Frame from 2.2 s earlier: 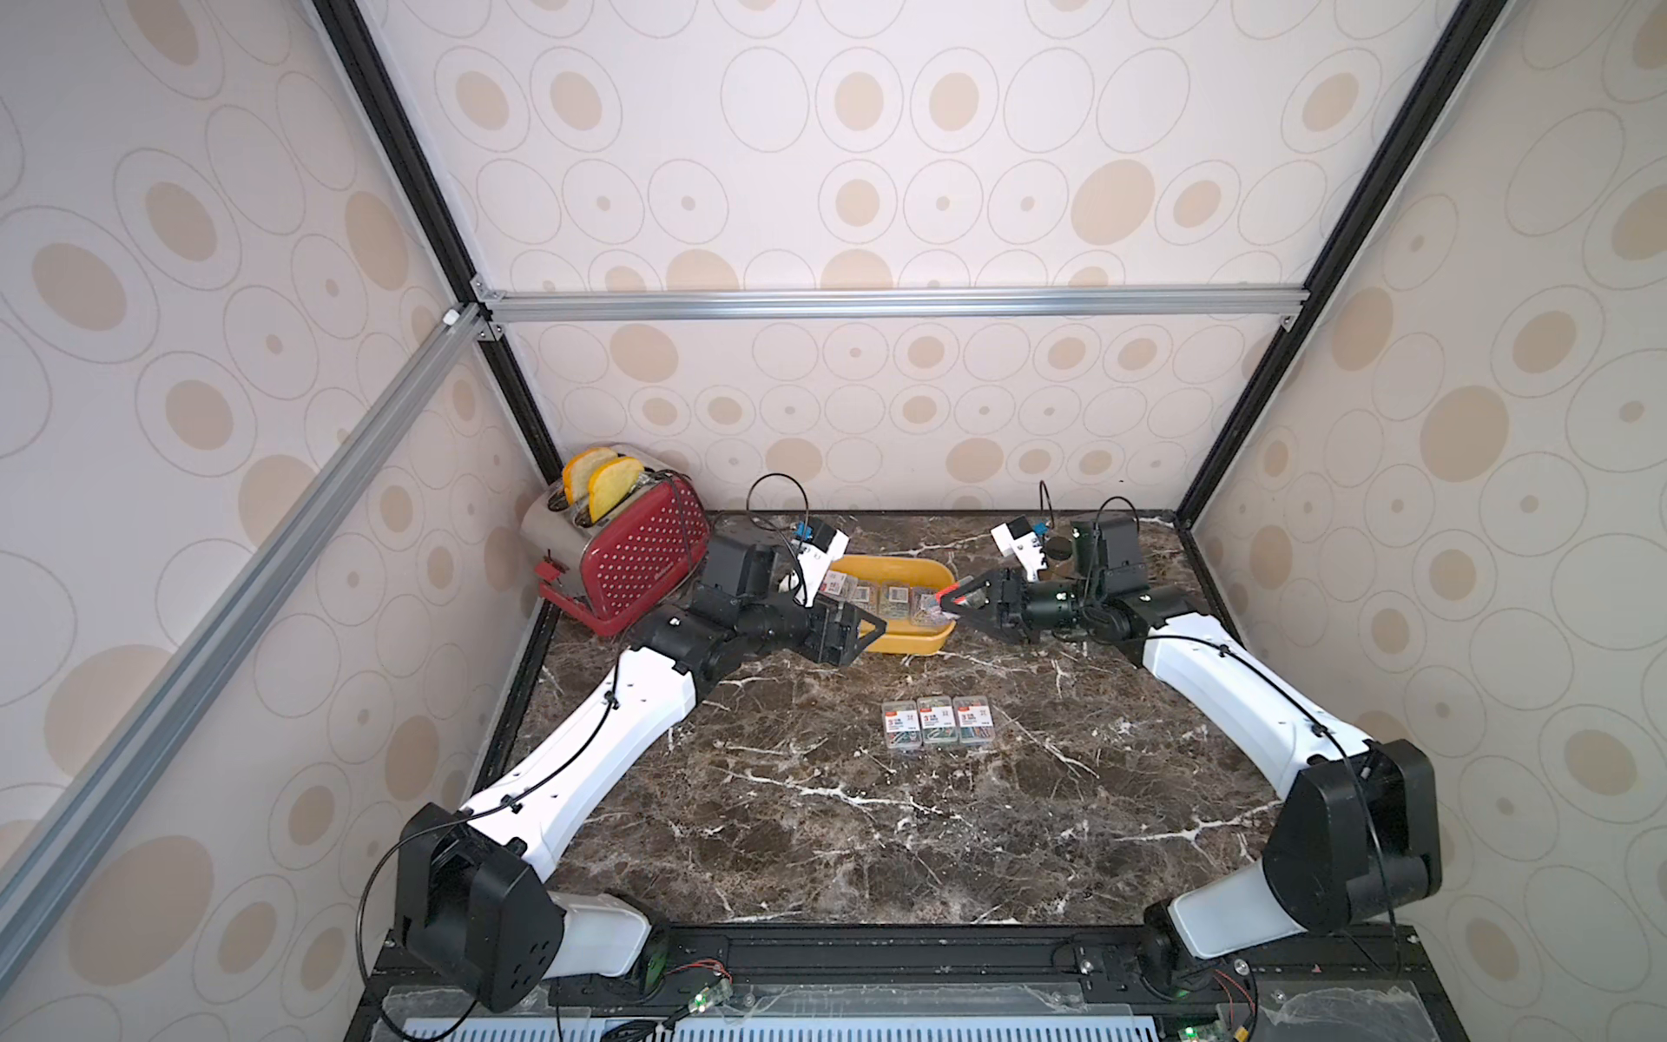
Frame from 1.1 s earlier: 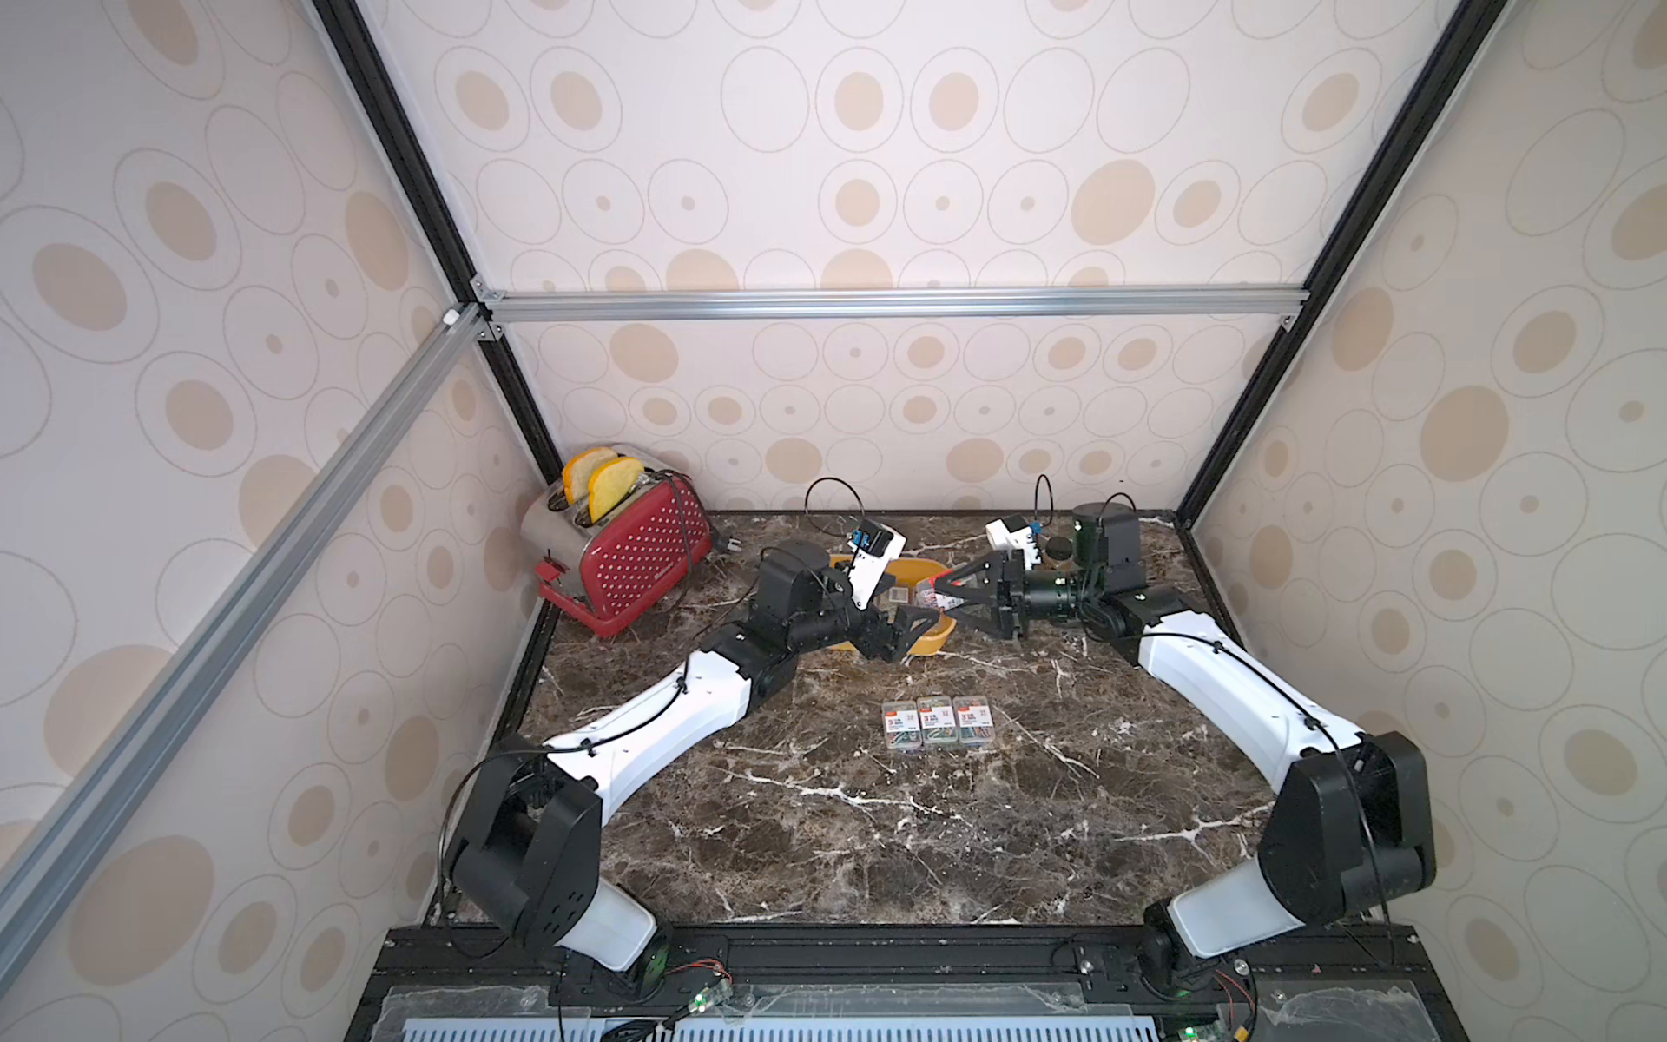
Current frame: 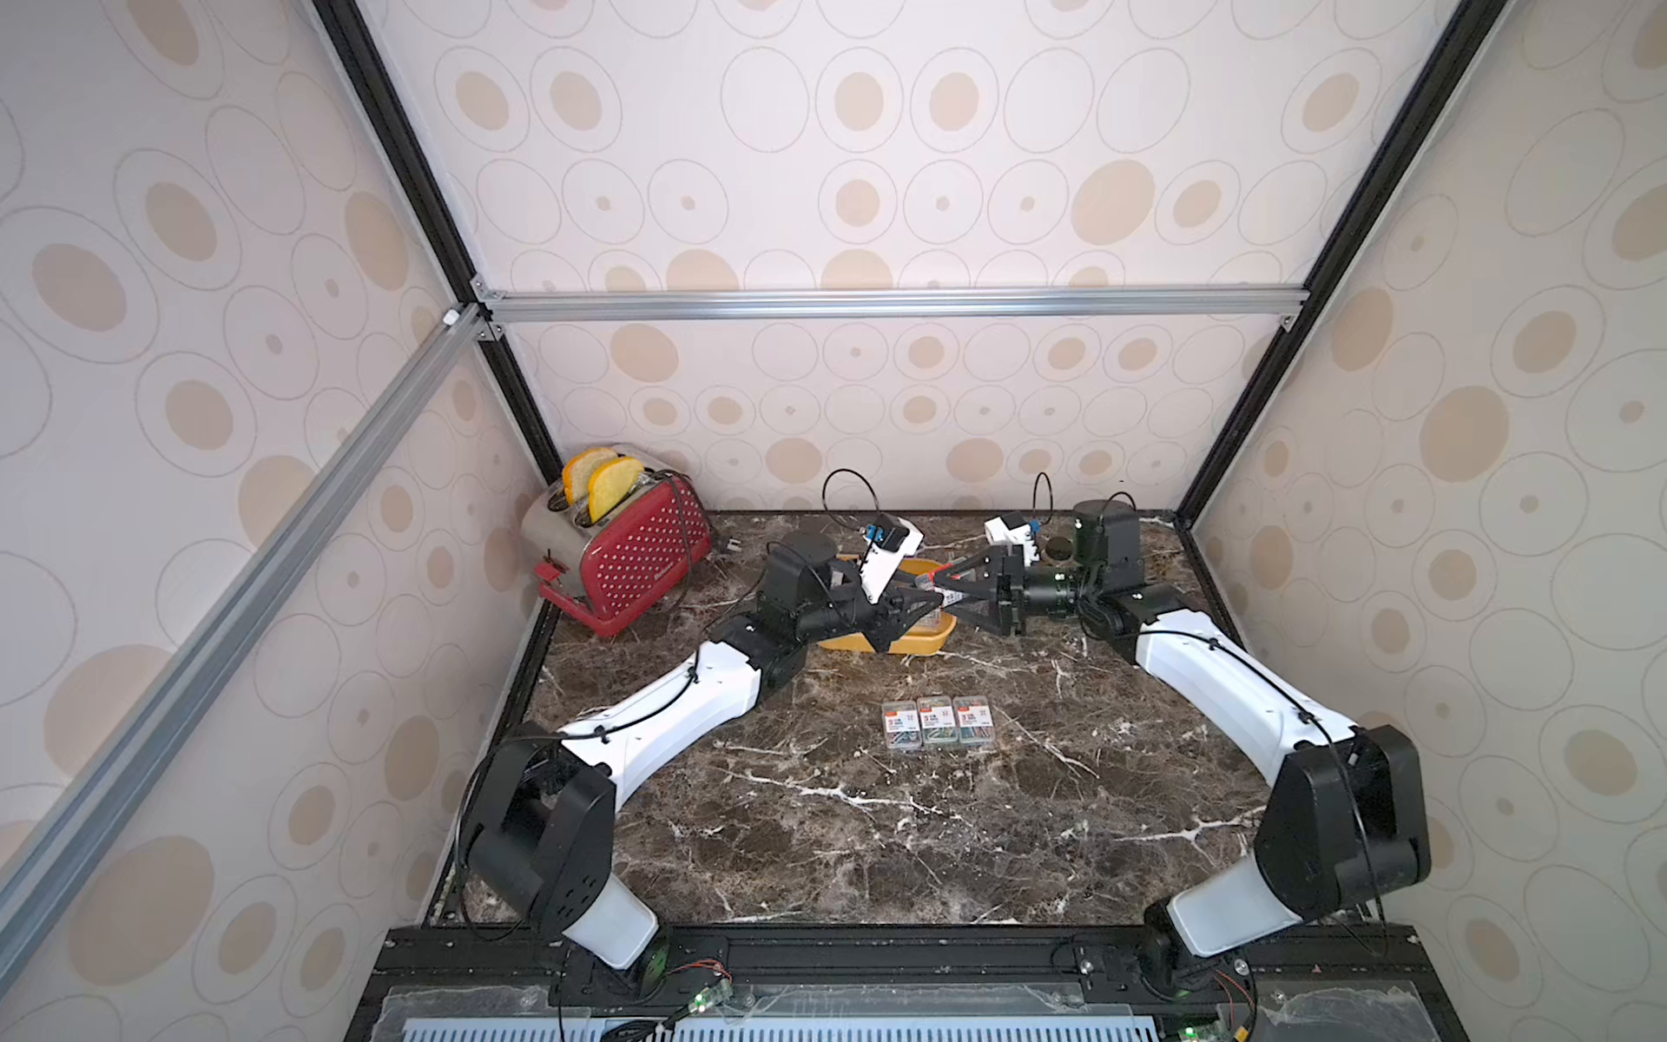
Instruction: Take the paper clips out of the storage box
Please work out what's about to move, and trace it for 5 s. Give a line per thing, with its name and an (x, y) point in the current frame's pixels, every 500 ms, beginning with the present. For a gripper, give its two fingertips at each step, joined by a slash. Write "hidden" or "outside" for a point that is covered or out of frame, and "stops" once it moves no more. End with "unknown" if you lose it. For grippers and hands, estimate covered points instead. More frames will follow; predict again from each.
clear paper clip box: (933, 597) (917, 598) (899, 599) (899, 623) (902, 655) (904, 662) (904, 662) (920, 651) (976, 663) (1011, 701) (1011, 709)
robot's left gripper: (928, 584)/(940, 598) (908, 580)/(920, 590) (875, 601)/(888, 608) (881, 628)/(894, 630) (883, 656)/(895, 657) (891, 662)/(902, 662) (892, 661)/(903, 661) (875, 631)/(903, 632) (843, 607)/(876, 605) stops
robot's right gripper: (936, 579)/(941, 604) (941, 572)/(954, 609) (962, 610)/(994, 619) (957, 678)/(1001, 643) (930, 694)/(964, 634) (906, 701)/(932, 636) (907, 687)/(920, 650) (925, 676)/(945, 645) (991, 696)/(1022, 688) (999, 720)/(1031, 720) (999, 724)/(1031, 726)

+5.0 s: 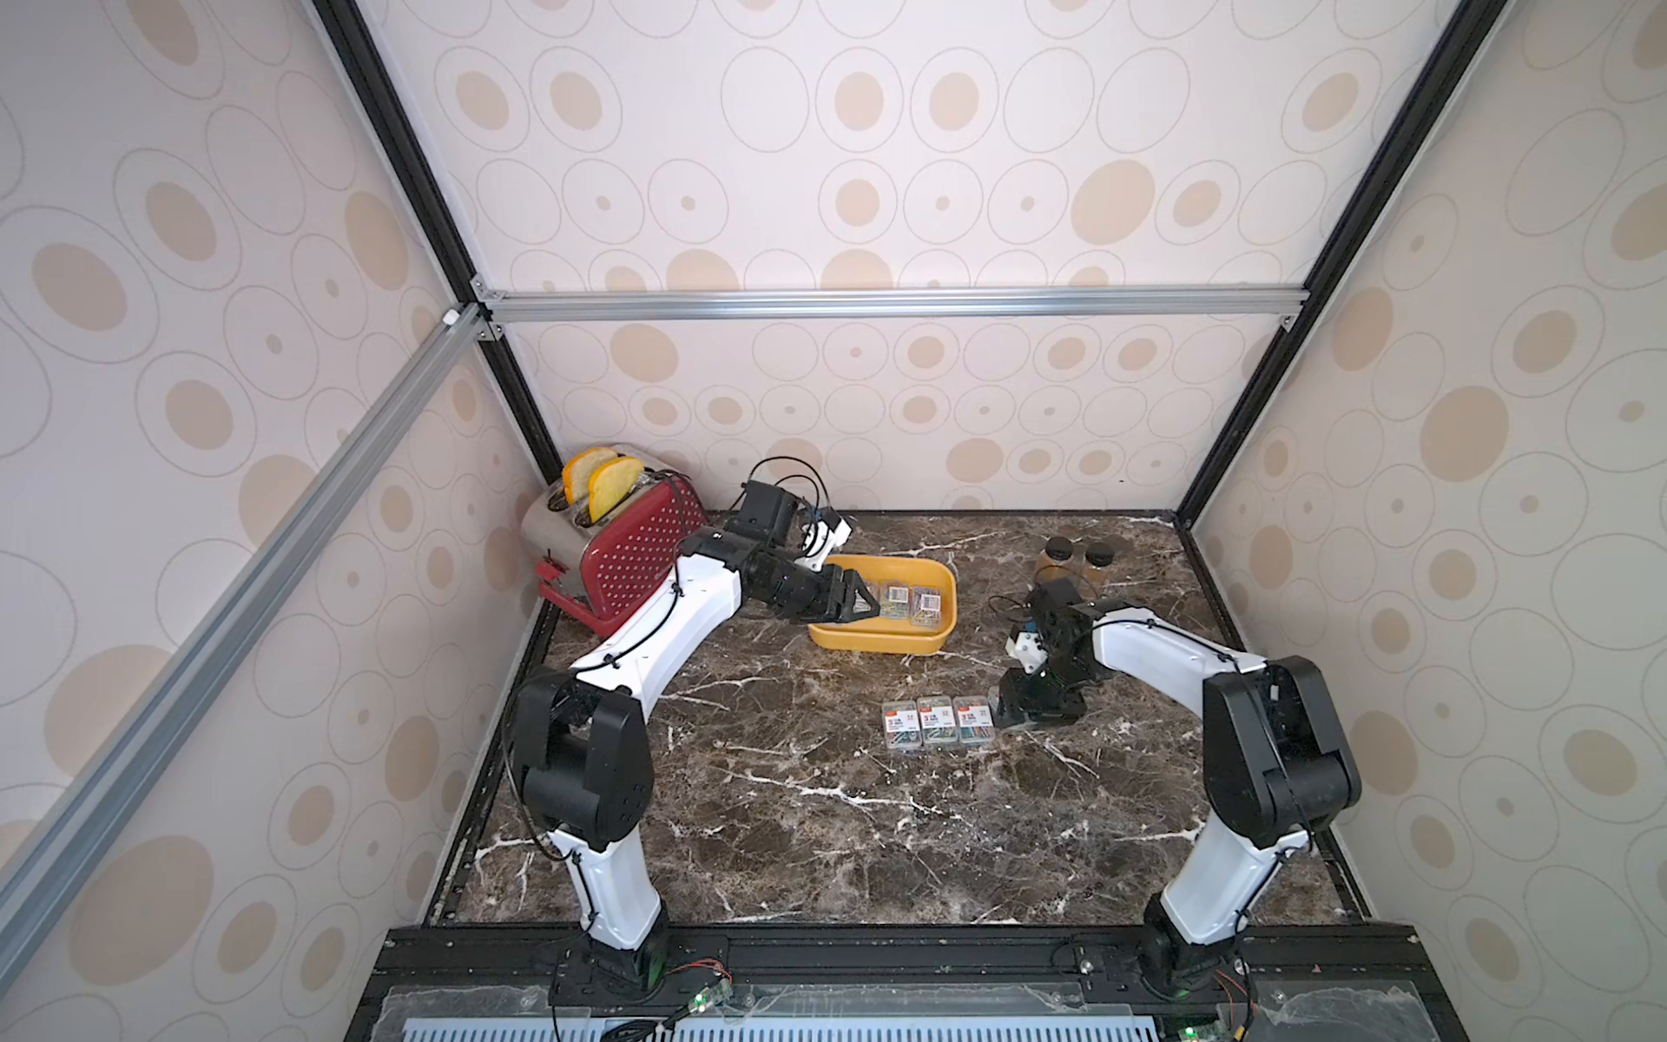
robot's left gripper: (844, 614)/(877, 611) (845, 616)/(879, 613) (846, 615)/(879, 613) (842, 614)/(876, 613) (823, 600)/(865, 604) (823, 580)/(871, 592) (824, 563)/(873, 579) (813, 572)/(862, 588) (814, 577)/(862, 592) (831, 582)/(876, 597) (833, 582)/(882, 597)
robot's right gripper: (999, 724)/(1031, 726) (993, 726)/(1034, 729) (991, 723)/(1032, 727) (993, 718)/(1036, 721) (989, 650)/(1048, 647) (984, 643)/(1041, 638) stops

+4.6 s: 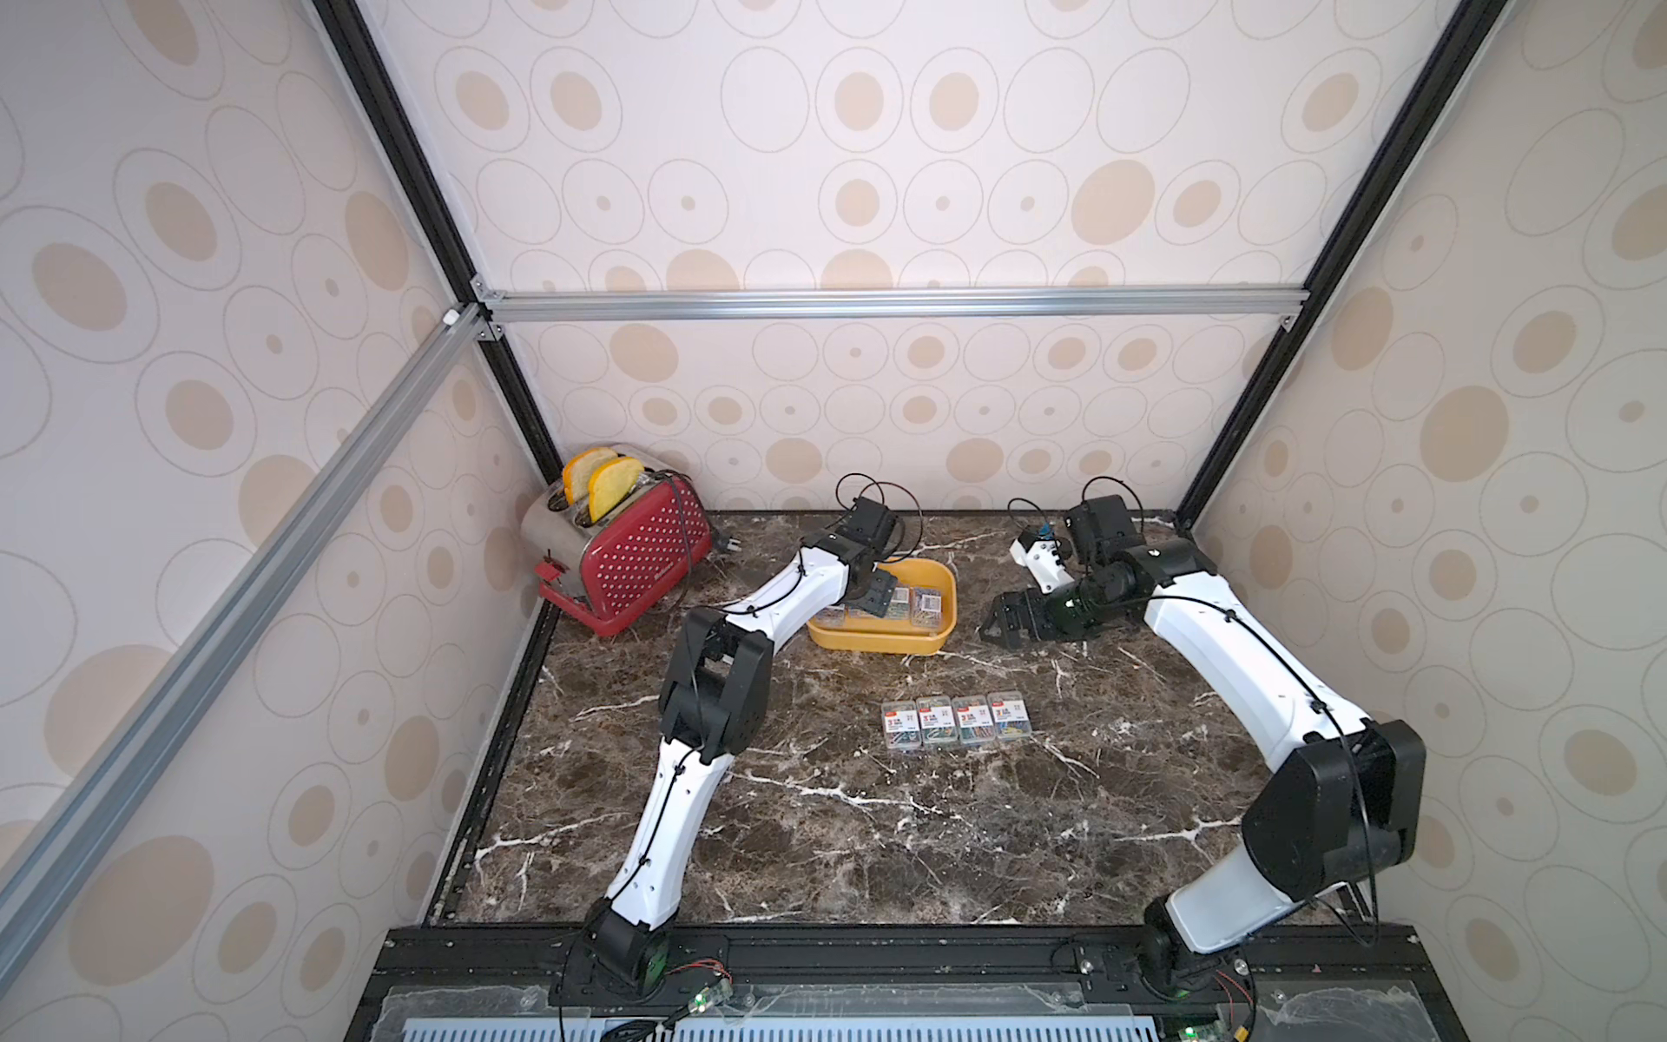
clear paper clip box: hidden hidden (873, 594) (873, 596) (873, 597) (876, 587) (862, 610) (844, 658) (848, 693) (861, 709) (858, 726)
robot's left gripper: (833, 584)/(879, 599) (833, 581)/(883, 595) (830, 579)/(882, 580) (828, 583)/(878, 579) (833, 583)/(874, 580) (838, 581)/(879, 583) (836, 562)/(877, 578) (817, 645)/(849, 672) (835, 677)/(858, 712) (851, 690)/(861, 732) (850, 709)/(854, 752)
robot's right gripper: (983, 635)/(1039, 630) (983, 637)/(1039, 632) (984, 639)/(1039, 633) (983, 638)/(1038, 632) (981, 639)/(1036, 633) (982, 639)/(1036, 633) (989, 644)/(1043, 637) (998, 678)/(1051, 671) stops

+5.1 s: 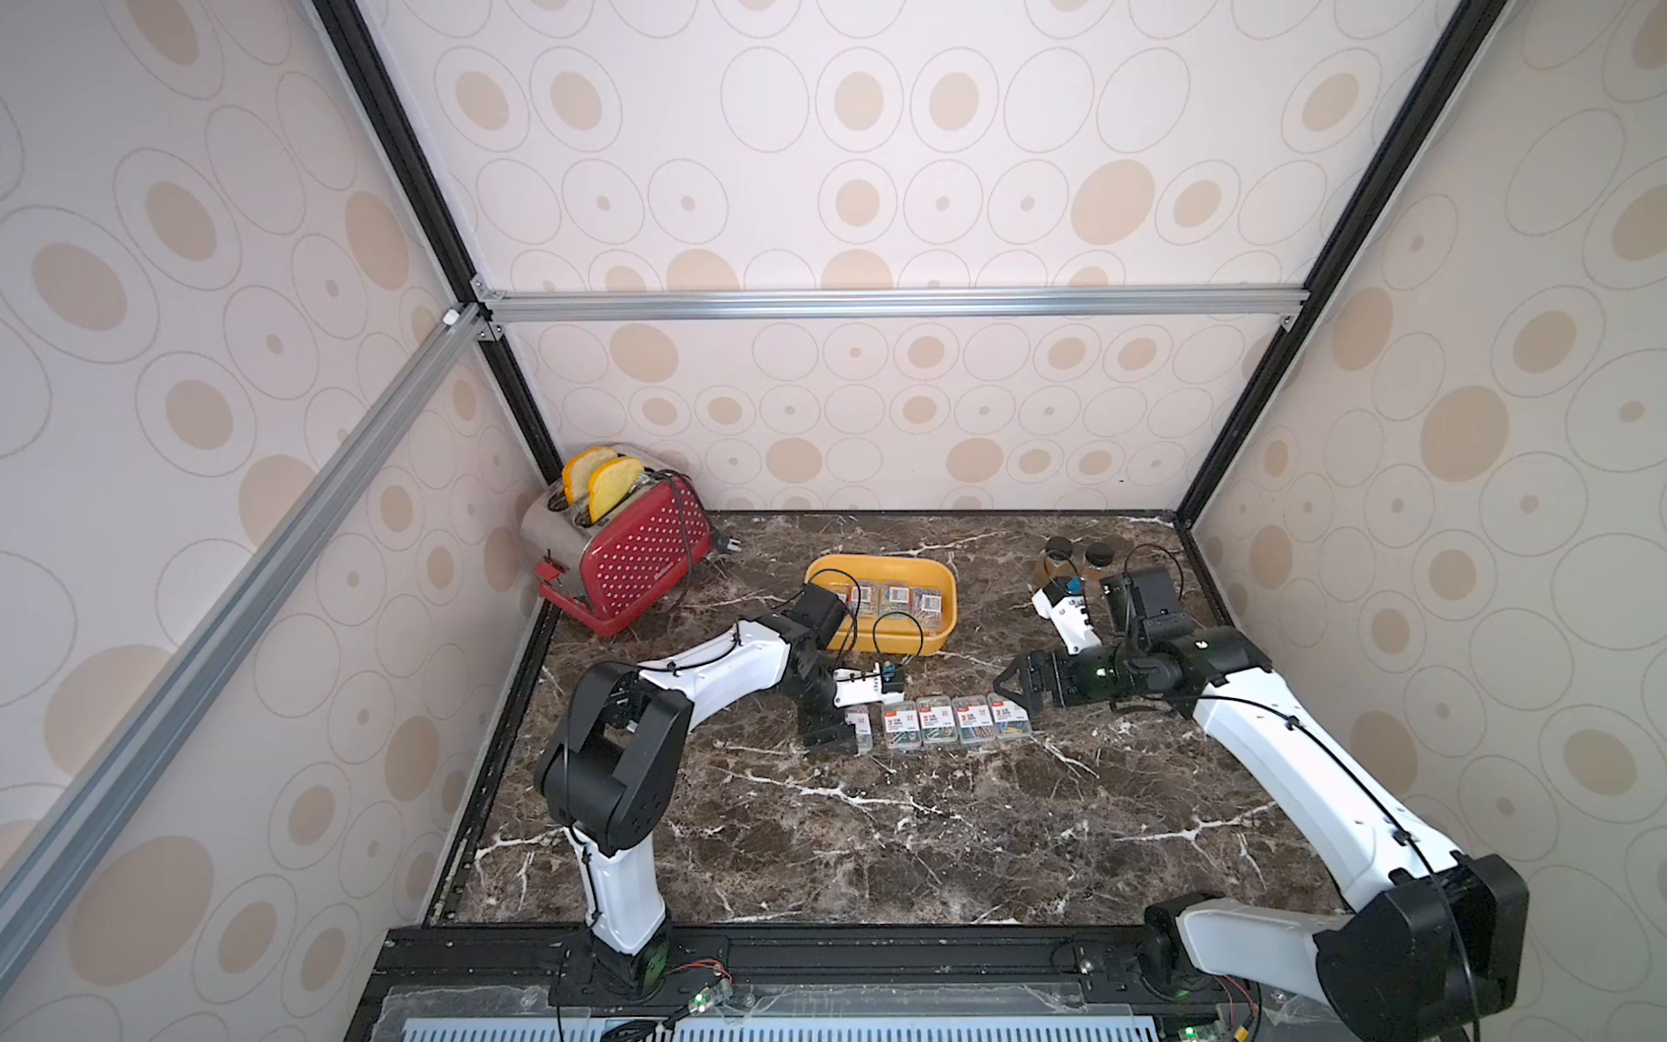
robot's left gripper: (851, 708)/(854, 752) (863, 716)/(864, 759) (866, 707)/(866, 750) (868, 706)/(869, 748) (867, 703)/(868, 751) (862, 699)/(865, 750) (841, 626)/(875, 677) (834, 553)/(890, 576) (819, 577)/(869, 589) (812, 588)/(858, 599) (819, 596)/(851, 602)
robot's right gripper: (997, 686)/(1049, 679) (995, 685)/(1046, 679) (992, 685)/(1043, 679) (991, 684)/(1042, 678) (990, 682)/(1042, 676) (989, 676)/(1040, 669) (989, 668)/(1041, 661) stops

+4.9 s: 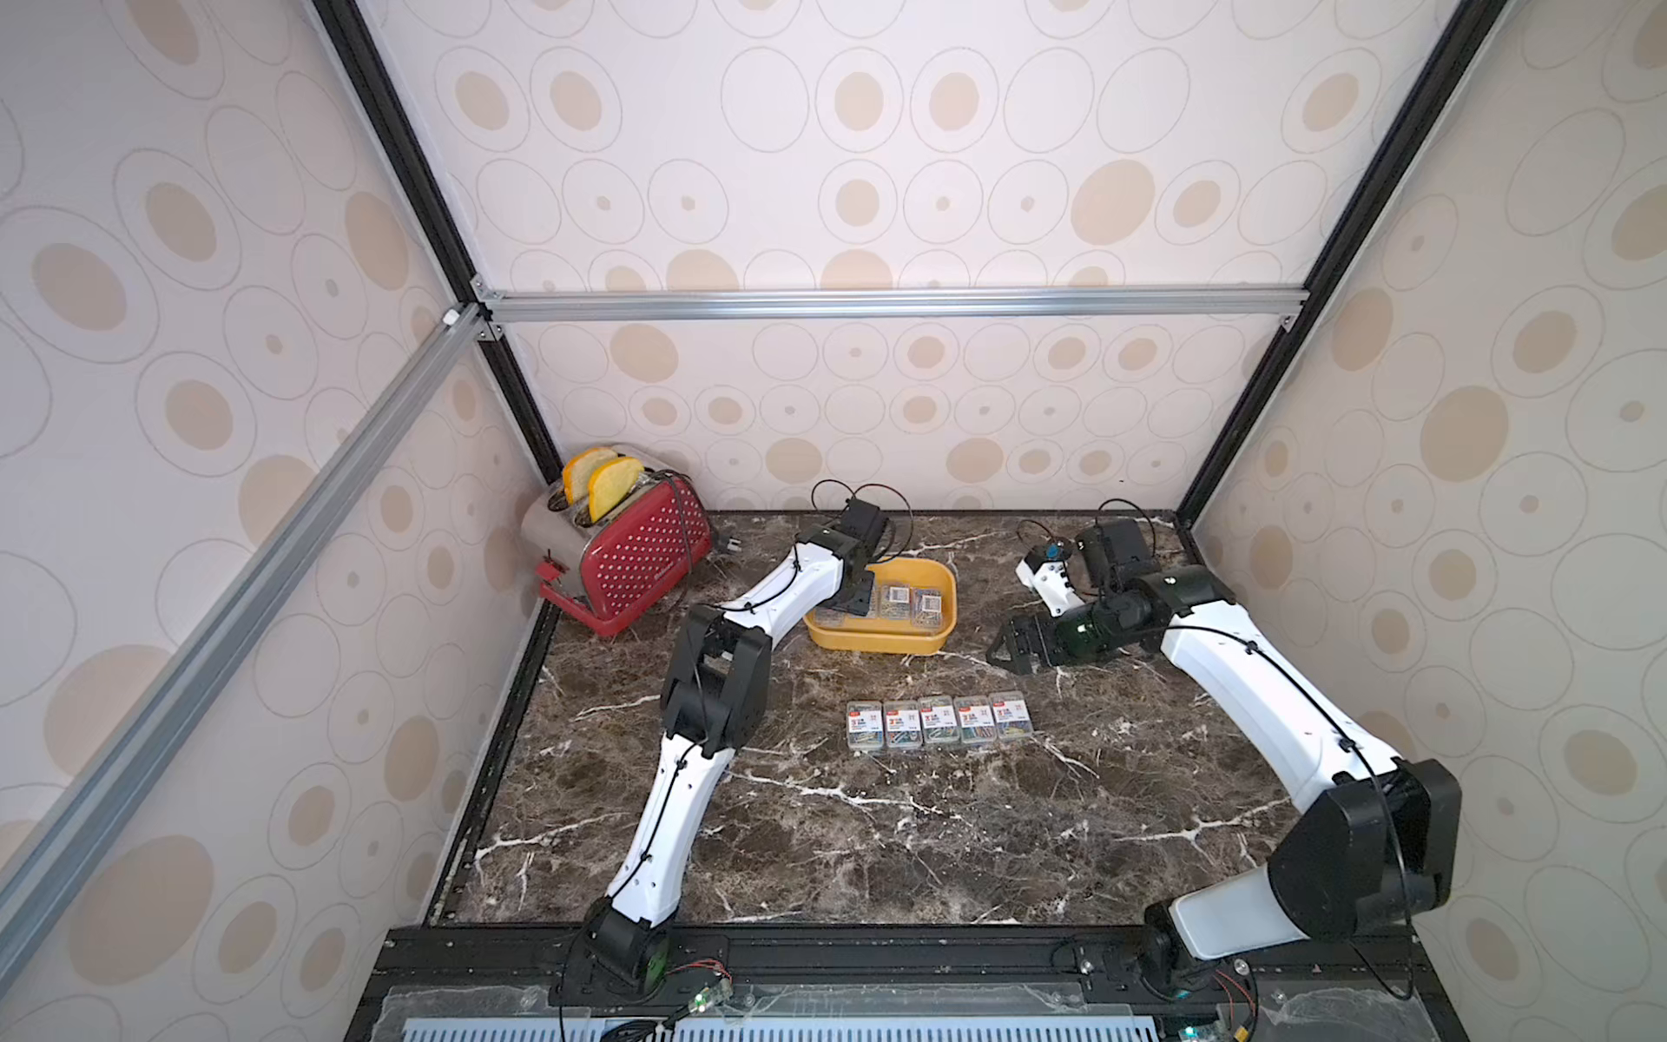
robot's left gripper: (816, 595)/(851, 601) (844, 607)/(869, 612) (842, 612)/(889, 623) (841, 612)/(886, 623) (843, 617)/(885, 625) (849, 607)/(881, 614) (855, 608)/(864, 610) (850, 580)/(891, 588) stops

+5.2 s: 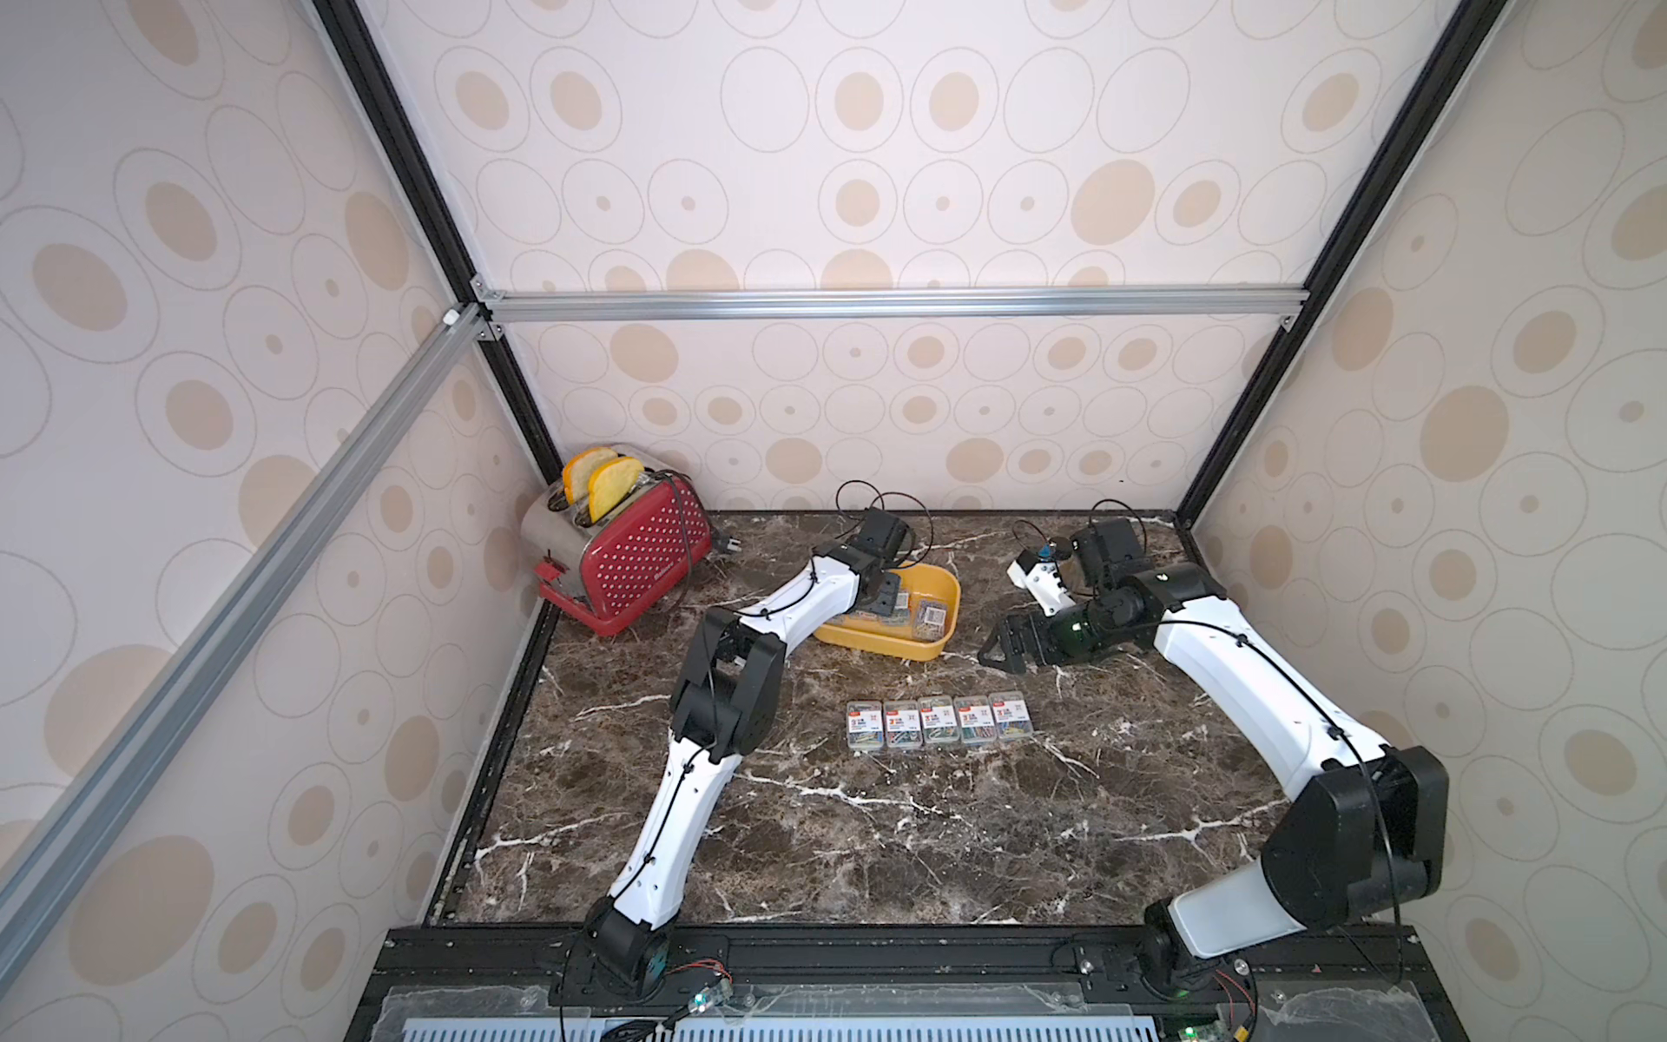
clear paper clip box: (873, 604) (873, 604) (873, 604) (873, 604) (875, 604) (875, 604) (875, 599) (891, 573) (914, 563) (932, 536) (944, 538)
robot's left gripper: (841, 590)/(878, 598) (849, 597)/(875, 603) (842, 592)/(880, 602) (842, 586)/(880, 596) (848, 591)/(881, 599) (850, 598)/(879, 604) (852, 595)/(882, 601) (877, 576)/(907, 574) (910, 559)/(926, 538) (940, 534)/(948, 510) (952, 541)/(960, 518)
robot's right gripper: (981, 658)/(1033, 652) (981, 659)/(1033, 653) (981, 659)/(1032, 653) (979, 658)/(1029, 652) (977, 656)/(1027, 651) (976, 656)/(1027, 651) (975, 646)/(1025, 639) (965, 634)/(1007, 629) (947, 596)/(963, 609) (943, 552)/(943, 579) (944, 543)/(941, 566)

